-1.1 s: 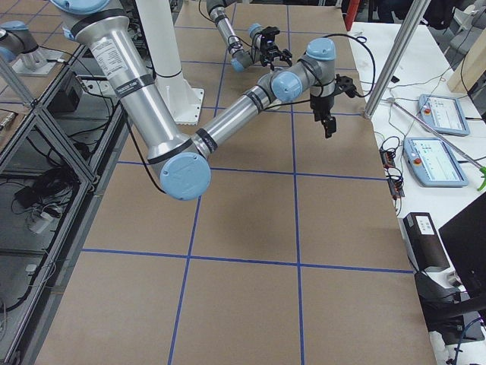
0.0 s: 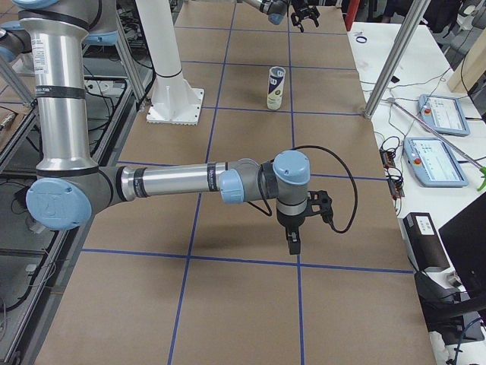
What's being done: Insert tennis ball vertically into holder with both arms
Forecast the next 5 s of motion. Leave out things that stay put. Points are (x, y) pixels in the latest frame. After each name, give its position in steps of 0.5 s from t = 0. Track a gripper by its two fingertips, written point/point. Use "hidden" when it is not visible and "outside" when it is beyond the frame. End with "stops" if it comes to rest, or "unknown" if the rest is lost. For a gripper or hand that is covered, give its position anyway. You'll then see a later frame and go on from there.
robot's left gripper: (317, 26)/(303, 32) outside/(310, 2) outside outside/(310, 0) outside/(306, 0) outside outside outside outside stops
robot's right gripper: (289, 226)/(293, 251) (285, 231)/(289, 258) (286, 231)/(290, 257) (285, 231)/(289, 257) (284, 232)/(288, 258) (284, 233)/(287, 259) (282, 234)/(285, 260) (282, 236)/(285, 262) (284, 232)/(287, 258) (286, 223)/(289, 249) (284, 225)/(286, 250)

